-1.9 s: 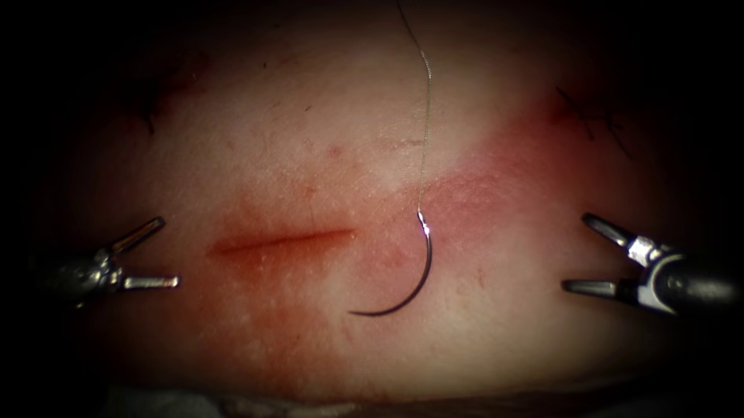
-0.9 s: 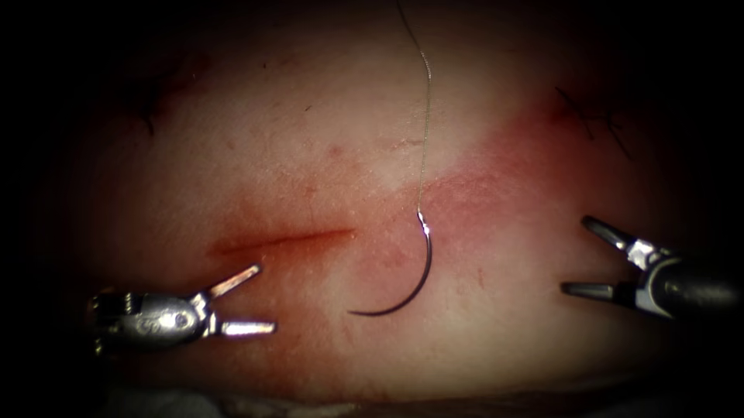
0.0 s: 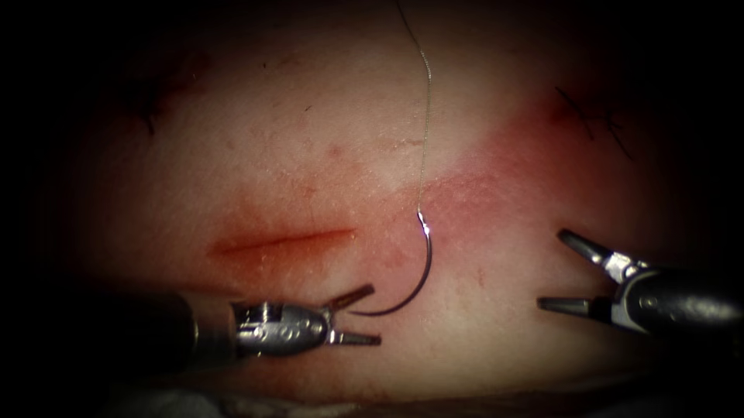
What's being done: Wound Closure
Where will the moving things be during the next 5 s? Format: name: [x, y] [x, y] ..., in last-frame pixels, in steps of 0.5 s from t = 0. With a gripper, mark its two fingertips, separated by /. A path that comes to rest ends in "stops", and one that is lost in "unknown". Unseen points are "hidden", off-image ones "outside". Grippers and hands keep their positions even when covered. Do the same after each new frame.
curved suture needle: [408, 275] [408, 275] [396, 284] [380, 270] [381, 266] [390, 275] [399, 274] [402, 257] [381, 287] [360, 313] [337, 320]
thin suture thread: [425, 102] [425, 102] [415, 107] [394, 98] [396, 96] [414, 102] [434, 108] [463, 104] [426, 119] [364, 144] [252, 156]
left gripper: [372, 288]/[380, 340] [378, 283]/[385, 333] [371, 317]/[373, 327] [349, 307]/[353, 320] [348, 300]/[353, 315] [355, 305]/[360, 320] [354, 298]/[360, 314] [325, 258]/[322, 350] [333, 244]/[331, 339] [354, 275]/[352, 343] [368, 319]/[367, 346]
right gripper: [560, 233]/[538, 303] [557, 235]/[535, 304] [539, 246]/[515, 318] [477, 227]/[445, 295] [447, 219]/[423, 281] [417, 229]/[396, 283] [419, 249]/[413, 272] [427, 233]/[425, 249] [401, 255]/[403, 273] [375, 280]/[382, 300] [359, 301]/[365, 320]

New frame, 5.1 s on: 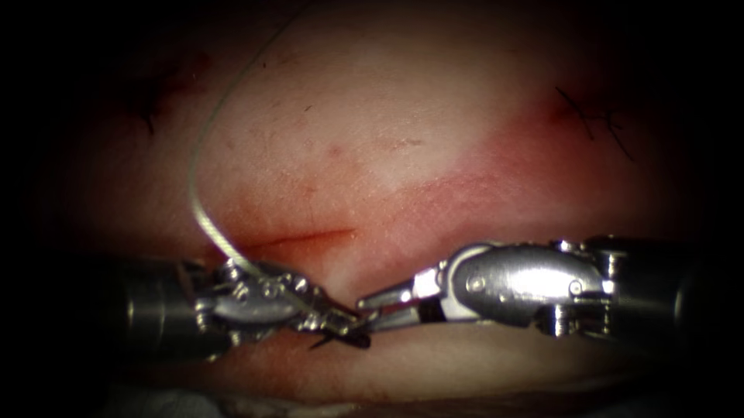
curved suture needle: [331, 316] [348, 281] [352, 278] [357, 281] [339, 272] [269, 241] [199, 209] [215, 257] [229, 274] [234, 274] [241, 274]
thin suture thread: [215, 153] [215, 157] [207, 165] [214, 149] [216, 148] [209, 174] [202, 200] [265, 199] [292, 200] [292, 205] [293, 209]
left gripper: [369, 329]/[369, 344] [371, 298]/[371, 311] [380, 296]/[380, 305] [379, 290]/[384, 306] [344, 267]/[365, 310] [292, 279]/[309, 324] [241, 290]/[252, 337] [232, 294]/[246, 328] [227, 297]/[240, 326] stops
right gripper: [358, 304]/[363, 323] [381, 217]/[373, 297] [363, 189]/[334, 268] [342, 212]/[330, 237] [326, 210]/[318, 233] [249, 202]/[249, 221] [171, 194]/[181, 209] [183, 259]/[188, 267] [197, 280]/[200, 286] [204, 279]/[208, 285] [212, 280]/[215, 286]

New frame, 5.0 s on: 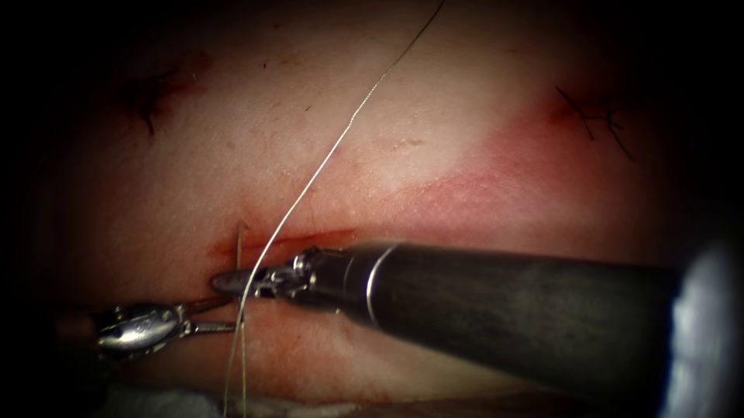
curved suture needle: [241, 274] [241, 274] [245, 269] [255, 273] [260, 275] [263, 275] [257, 252] [244, 223] [246, 224] stops
thin suture thread: [293, 209] [292, 209] [291, 209] [295, 211] [299, 215] [301, 215] [263, 209] [238, 175] [242, 173] [239, 174] [226, 176]
left gripper: [231, 298]/[239, 327] [231, 298]/[239, 327] [238, 284]/[248, 303] [242, 283]/[250, 300] [244, 278]/[252, 293] [256, 271]/[260, 283] [257, 267]/[263, 279] [262, 266]/[264, 278] [256, 271]/[258, 281] stops
right gripper: [212, 280]/[215, 286] [212, 280]/[215, 286] [216, 274]/[220, 280] [230, 275]/[234, 281] [237, 278]/[241, 283] [241, 276]/[244, 282] [234, 250]/[238, 265] [214, 201]/[221, 218] [205, 196]/[212, 214] [202, 196]/[209, 215] [204, 187]/[209, 207]

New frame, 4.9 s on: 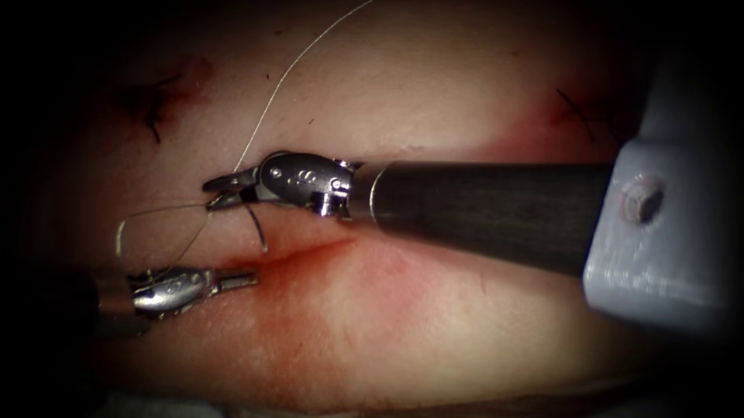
curved suture needle: [250, 224] [252, 229] [260, 262] [258, 245] [255, 235] [248, 230] [246, 262] [245, 261] [249, 259] [262, 257] [259, 256]
thin suture thread: [226, 178] [226, 172] [236, 196] [226, 177] [224, 170] [220, 167] [213, 164] [227, 175] [207, 163] stops
left gripper: [255, 274]/[257, 282] [256, 275]/[258, 281] [258, 273]/[260, 279] [267, 266]/[268, 277] [267, 265]/[268, 276] [261, 268]/[263, 278] [259, 268]/[262, 279] [262, 269]/[265, 280] [248, 279]/[251, 289] [270, 266]/[280, 305] [260, 263]/[276, 304]
right gripper: [202, 187]/[208, 207] [213, 186]/[213, 208] [216, 231]/[217, 252] [224, 211]/[226, 227] [222, 196]/[225, 212] [216, 189]/[220, 205] [214, 219]/[215, 235] [234, 235]/[236, 264] [305, 185]/[303, 223] [313, 197]/[314, 238] [310, 202]/[312, 244]

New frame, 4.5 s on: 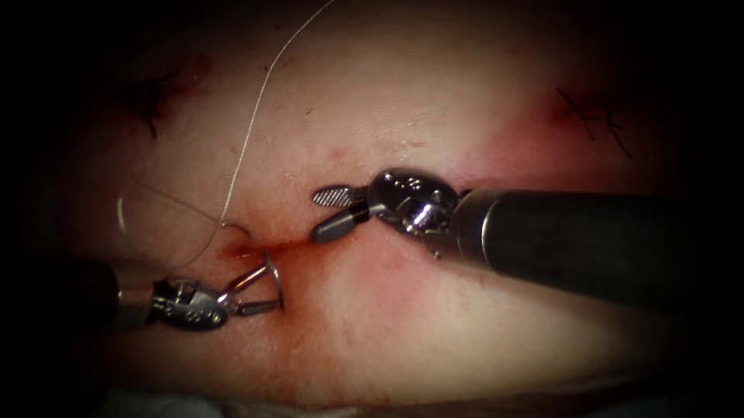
curved suture needle: [262, 257] [259, 256] [256, 256] [255, 255] [255, 246] [243, 235] [242, 286] [235, 369] [255, 324] [266, 309] [270, 313]
thin suture thread: [213, 170] [211, 166] [210, 162] [209, 158] [218, 139] [214, 119] [224, 131] [245, 168] [250, 168] stops
left gripper: [270, 266]/[280, 305] [260, 263]/[276, 304] [251, 260]/[271, 302] [257, 259]/[279, 300] [273, 267]/[286, 291] [263, 265]/[270, 279] [252, 326]/[259, 340] outside [271, 354]/[277, 372] [275, 361]/[280, 377] [279, 367]/[283, 383]
right gripper: [313, 197]/[314, 238] [310, 202]/[312, 244] [308, 206]/[310, 250] [303, 212]/[306, 257] [301, 216]/[304, 261] [303, 219]/[306, 264] [307, 218]/[312, 265] [307, 216]/[310, 264] [284, 260]/[287, 305] [276, 273]/[277, 315] [270, 279]/[271, 314]

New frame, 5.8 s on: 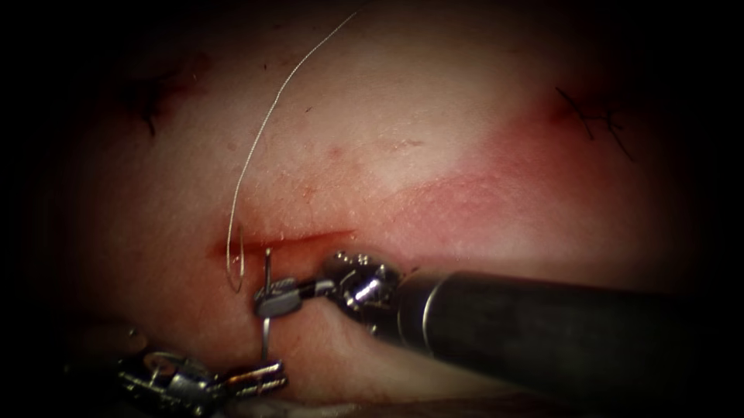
curved suture needle: [267, 313] [310, 303] [303, 282] [296, 261] [284, 244] [262, 246] [258, 248] [260, 238] [261, 234] [266, 239] [270, 237]
thin suture thread: [252, 170] [256, 161] [261, 150] [266, 139] [270, 130] [267, 134] [262, 142] [264, 137] [259, 136] stops
left gripper: [281, 366]/[285, 381] [208, 309]/[241, 398] [221, 291]/[243, 352] [234, 273]/[245, 306] [251, 263]/[254, 273] [271, 279]/[275, 288] [267, 286]/[270, 295] [265, 288]/[267, 297] stops
right gripper: [257, 298]/[258, 311] [305, 266]/[307, 278] [295, 241]/[298, 256] [286, 217]/[289, 234] [272, 197]/[274, 216] [246, 204]/[248, 222] [240, 217]/[244, 235] [244, 210]/[248, 227] [245, 209]/[248, 224] [249, 219]/[253, 234] [256, 219]/[259, 236]

